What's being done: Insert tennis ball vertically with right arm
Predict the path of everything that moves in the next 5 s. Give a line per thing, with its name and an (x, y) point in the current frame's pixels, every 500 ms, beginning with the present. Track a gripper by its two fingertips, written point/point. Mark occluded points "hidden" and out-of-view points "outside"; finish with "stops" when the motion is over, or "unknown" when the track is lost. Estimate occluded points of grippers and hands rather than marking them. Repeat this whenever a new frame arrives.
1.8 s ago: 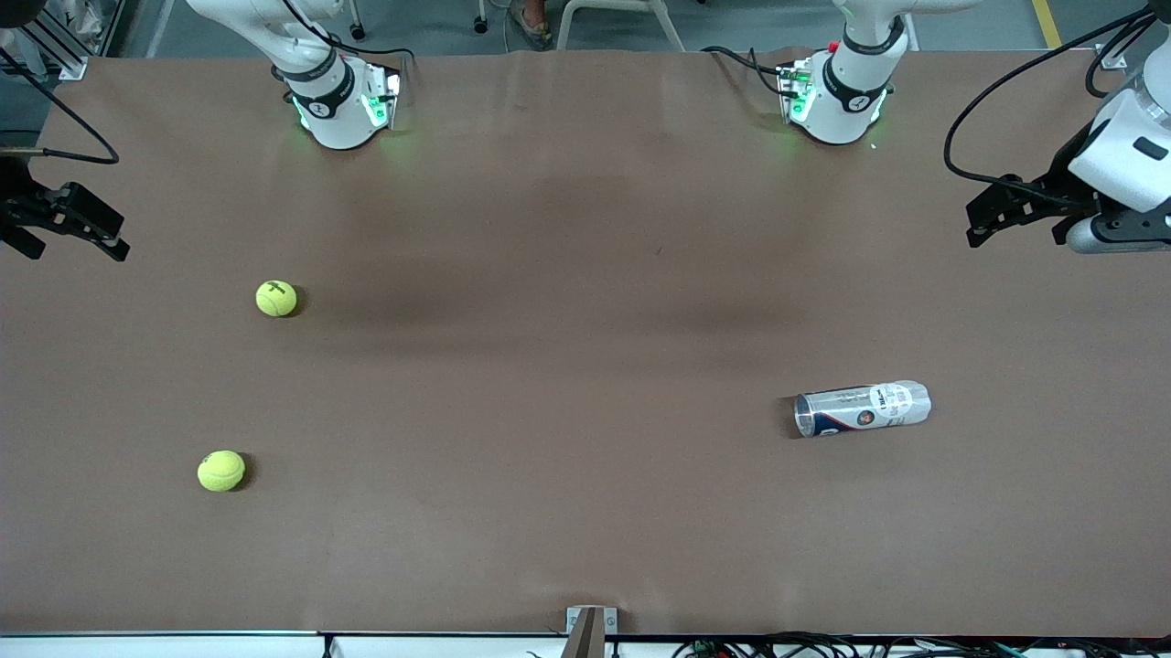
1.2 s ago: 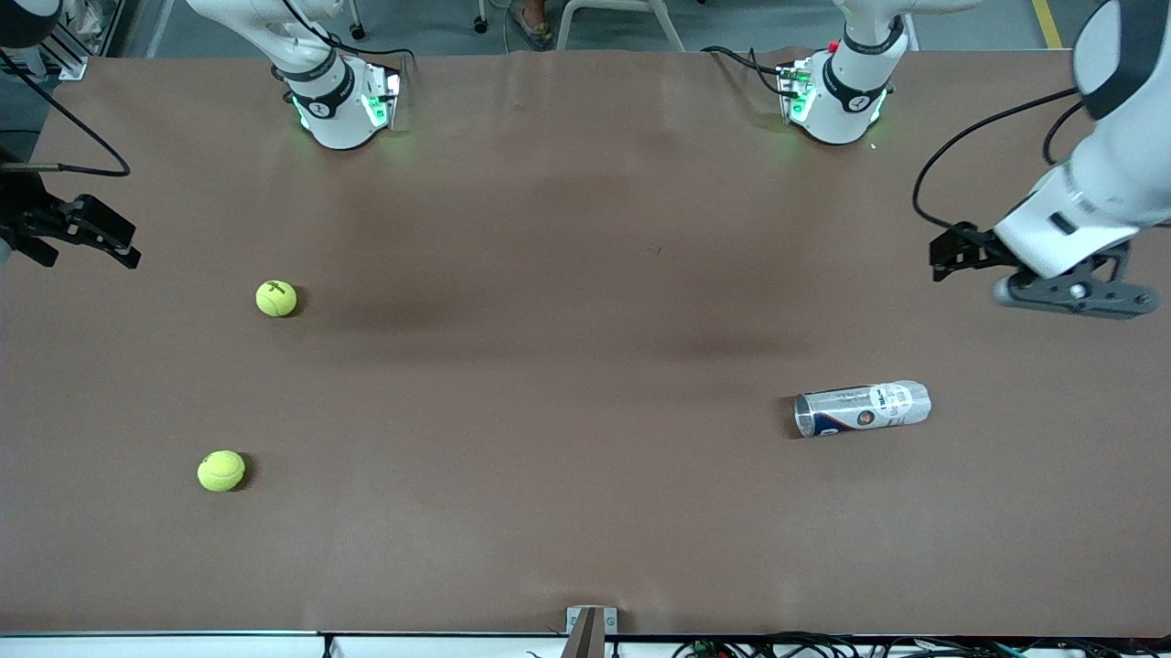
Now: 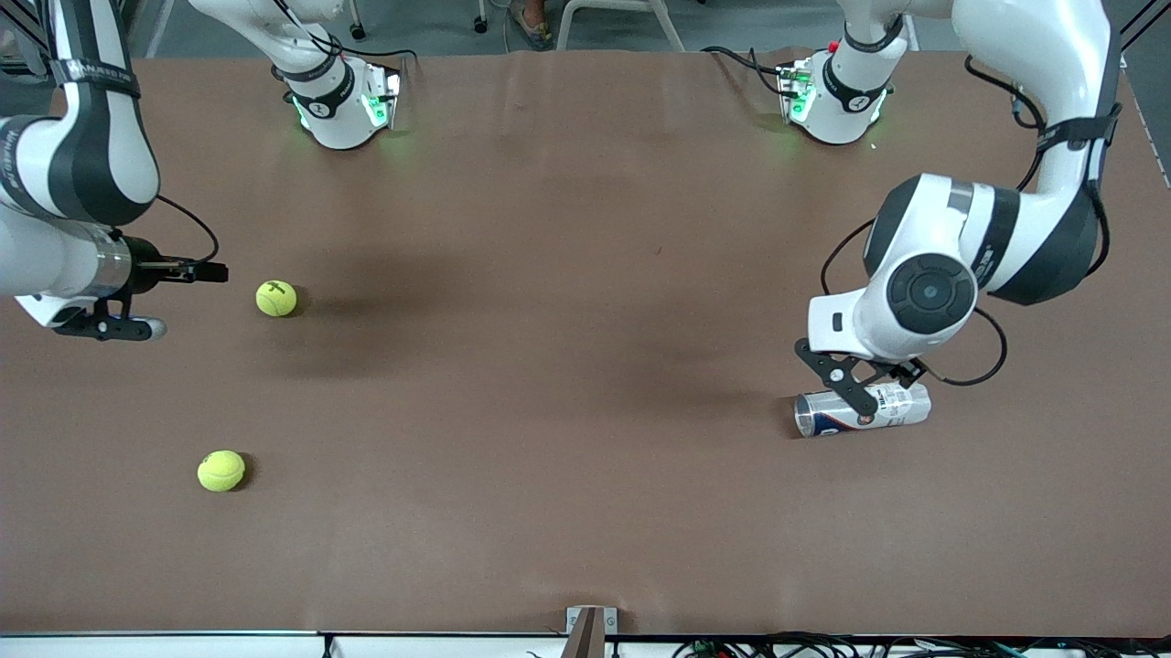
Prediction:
yellow tennis ball: (276, 298) (276, 298) (276, 298) (276, 298) (276, 298) (276, 298) (255, 303) (219, 316) (224, 325) (250, 324) (287, 318)
clear labelled tennis ball can: (862, 408) (862, 408) (862, 408) (862, 408) (862, 408) (862, 408) (861, 408) (850, 411) (783, 398) (723, 382) (677, 389)
robot's left gripper: (840, 328)/(886, 371) (826, 356)/(852, 406) (852, 378)/(869, 429) (856, 384)/(876, 433) (857, 384)/(876, 432) (851, 386)/(868, 431) (849, 392)/(862, 429) (841, 397)/(850, 429) (777, 376)/(780, 410) (709, 357)/(713, 393) (685, 375)/(687, 414)
robot's right gripper: (168, 269)/(224, 273) (219, 271)/(268, 274) (239, 283)/(284, 287) (246, 288)/(290, 293) (249, 290)/(293, 295) (254, 291)/(292, 295) (253, 294)/(284, 297) (202, 309)/(237, 313) (203, 320)/(242, 321) (228, 315)/(264, 314) (257, 314)/(292, 311)

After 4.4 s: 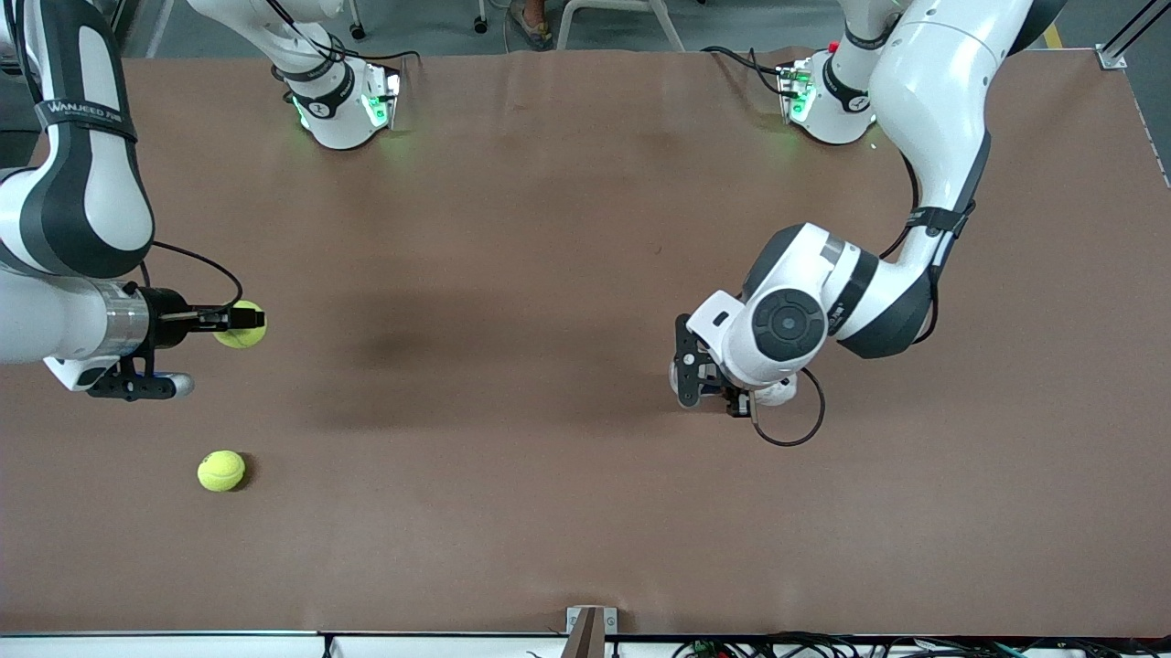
yellow tennis ball: (240, 325) (277, 319) (330, 314) (411, 316) (467, 325) (489, 336) (502, 335) (514, 334) (524, 338) (532, 346) (538, 354)
clear labelled tennis ball can: (736, 380) (689, 387) (634, 392) (578, 378) (545, 362) stops
robot's left gripper: (724, 358)/(727, 394) (700, 376)/(703, 415) (632, 377)/(632, 416) (561, 366)/(561, 401) (540, 348)/(540, 383) stops
robot's right gripper: (225, 318)/(261, 317) (240, 315)/(276, 313) (317, 308)/(350, 301) (409, 318)/(439, 306) (455, 323)/(486, 315) (477, 335)/(508, 329) (492, 330)/(524, 323) (499, 330)/(531, 323) (508, 333)/(541, 325) (492, 339)/(539, 329) (297, 394)/(349, 389)

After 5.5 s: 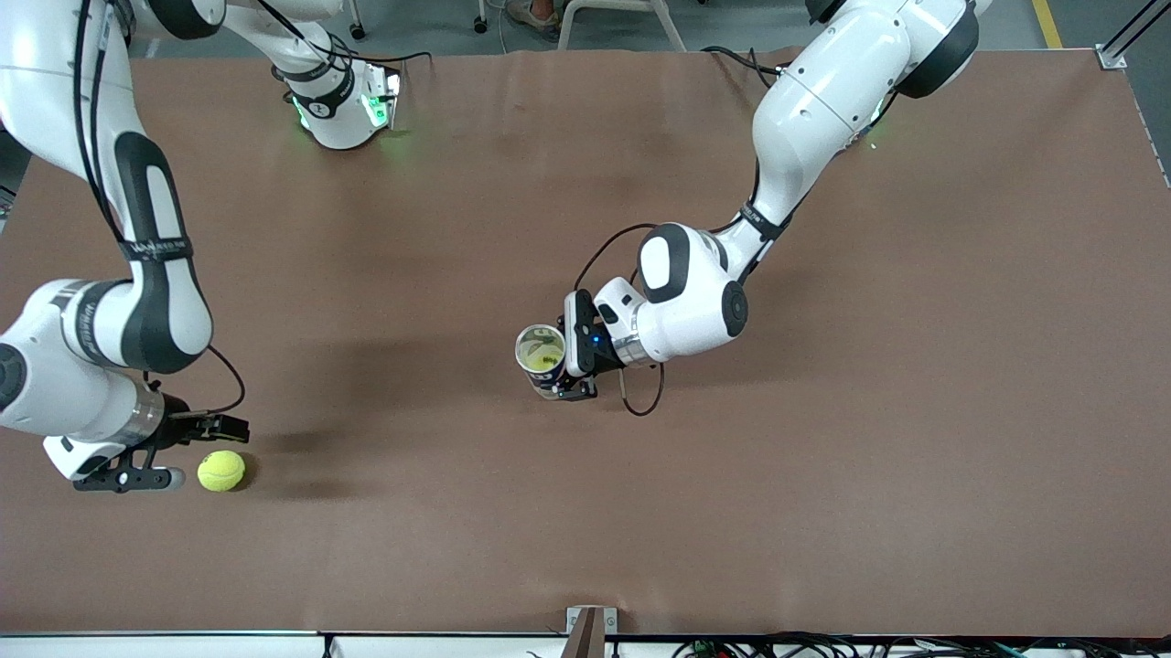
yellow tennis ball: (221, 472) (221, 472) (221, 472) (221, 472) (221, 472) (240, 476) (332, 410) (473, 341) (522, 333) (536, 338) (544, 348)
robot's right gripper: (188, 440)/(242, 438) (170, 465)/(225, 463) (185, 464)/(238, 463) (187, 467)/(239, 465) (193, 470)/(238, 469) (216, 480)/(252, 478) (317, 407)/(350, 412) (463, 333)/(497, 344) (503, 328)/(537, 338) (520, 331)/(554, 341) (518, 334)/(556, 345)

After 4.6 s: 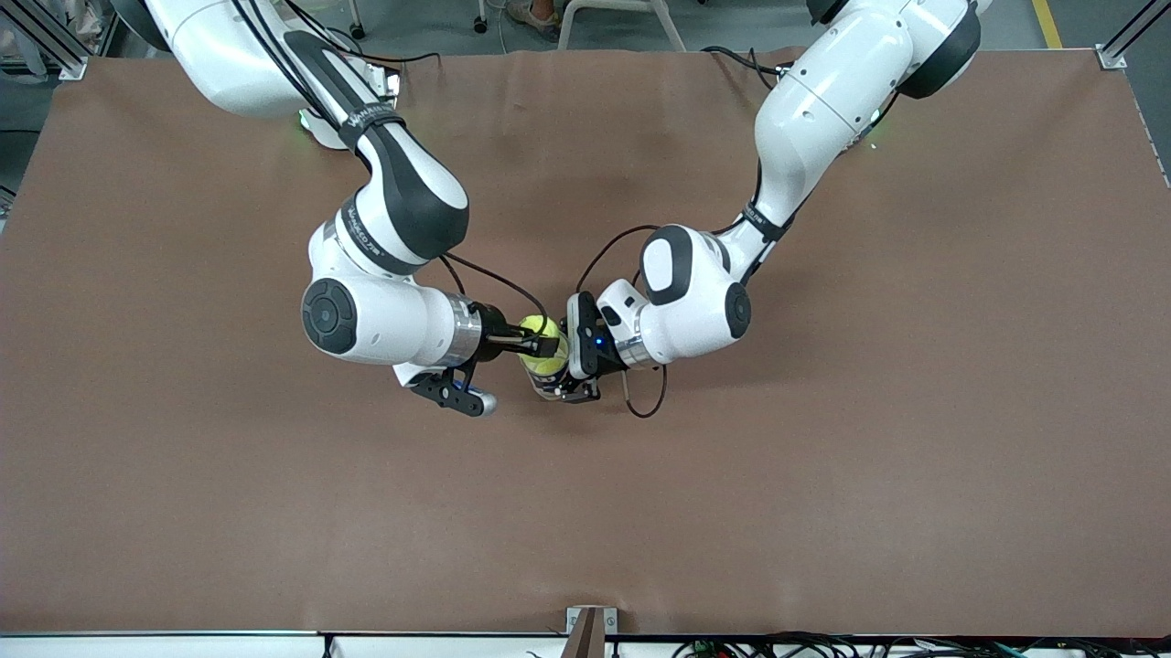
yellow tennis ball: (540, 340) (545, 351) stops
robot's left gripper: (545, 348)/(546, 389) (545, 349)/(547, 390) (546, 349)/(547, 390) (546, 349)/(547, 390) (546, 350)/(548, 391) (547, 350)/(548, 391) (547, 350)/(548, 391) (546, 348)/(547, 390) (556, 343)/(557, 392) (570, 348)/(572, 397) (602, 364)/(607, 412)
robot's right gripper: (521, 333)/(554, 343) (512, 332)/(558, 346) (489, 346)/(535, 364) (332, 357)/(382, 376) (170, 319)/(230, 327) (66, 304)/(139, 302) (35, 287)/(111, 288) (23, 283)/(98, 285) (39, 269)/(111, 271) (57, 261)/(128, 262) (41, 251)/(116, 252)

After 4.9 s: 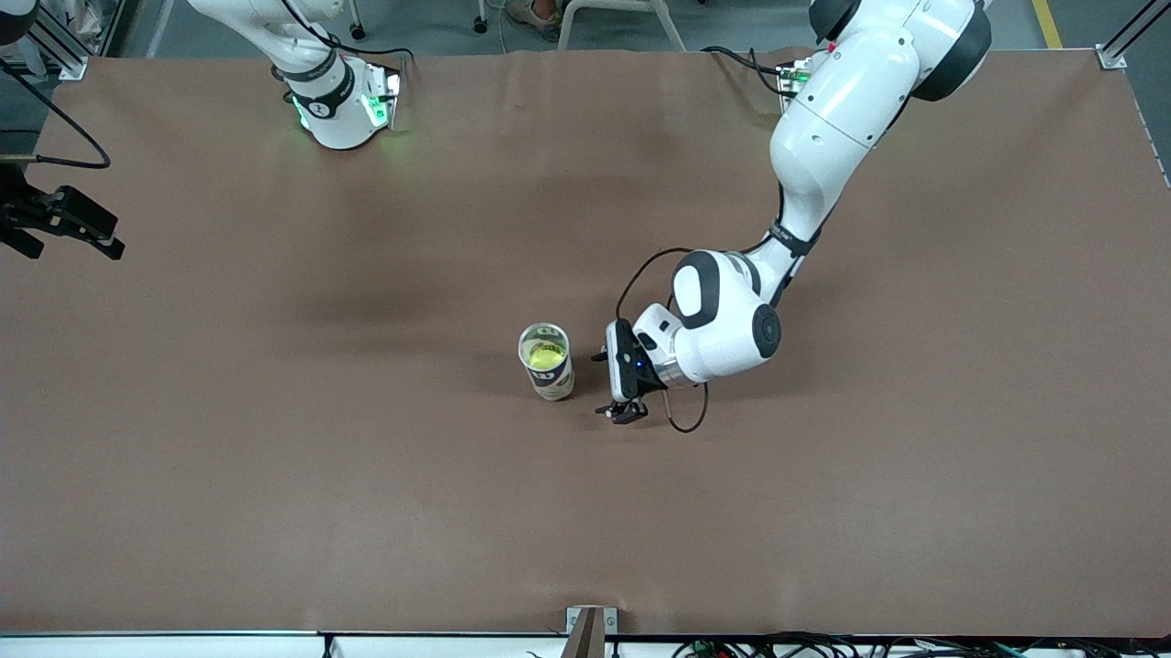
robot's left gripper: (593, 362)/(597, 410) (638, 366)/(651, 416) (694, 356)/(730, 400) (720, 340)/(776, 367) (772, 323)/(841, 334) (853, 306)/(931, 310) (930, 255)/(1011, 256) (938, 204)/(1016, 206) (935, 202)/(1012, 204) (967, 206)/(1045, 207) (970, 206)/(1048, 207)

